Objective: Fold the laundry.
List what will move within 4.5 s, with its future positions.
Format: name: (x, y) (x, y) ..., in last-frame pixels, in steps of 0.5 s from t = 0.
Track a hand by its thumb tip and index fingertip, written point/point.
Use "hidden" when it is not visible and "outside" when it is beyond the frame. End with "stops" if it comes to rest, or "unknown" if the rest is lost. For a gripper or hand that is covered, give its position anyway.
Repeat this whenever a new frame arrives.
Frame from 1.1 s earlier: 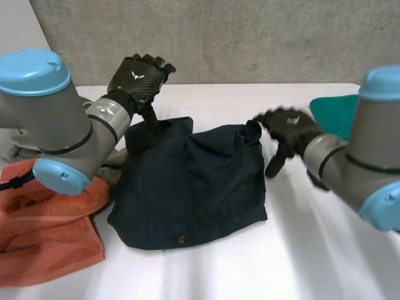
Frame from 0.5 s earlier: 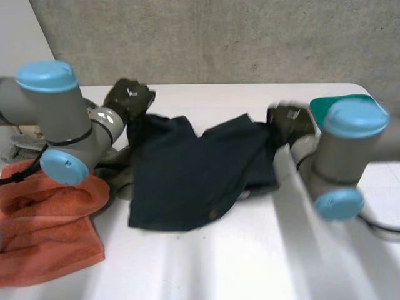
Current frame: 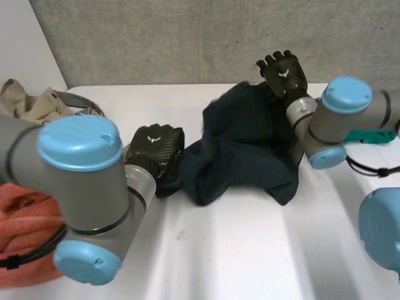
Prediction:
dark navy shorts: (239, 146) (243, 143) (248, 140) (228, 110) (215, 101) (213, 124) (210, 148) (210, 150) (218, 167) (227, 197)
left robot hand: (173, 174)/(181, 133) (183, 173)/(191, 139) (193, 172)/(201, 145) (147, 83)/(155, 59) (122, 62)/(132, 35) (131, 142)/(143, 105) (140, 222)/(154, 175) (144, 213)/(161, 175) (144, 224)/(160, 192) (138, 264)/(157, 230)
right robot hand: (271, 104)/(259, 63) (282, 135)/(273, 103) (292, 166)/(287, 142) (290, 87)/(283, 63) (289, 65)/(279, 39) (292, 130)/(278, 96) (295, 195)/(276, 153) (285, 191)/(267, 160) (299, 200)/(279, 177) (322, 232)/(296, 206)

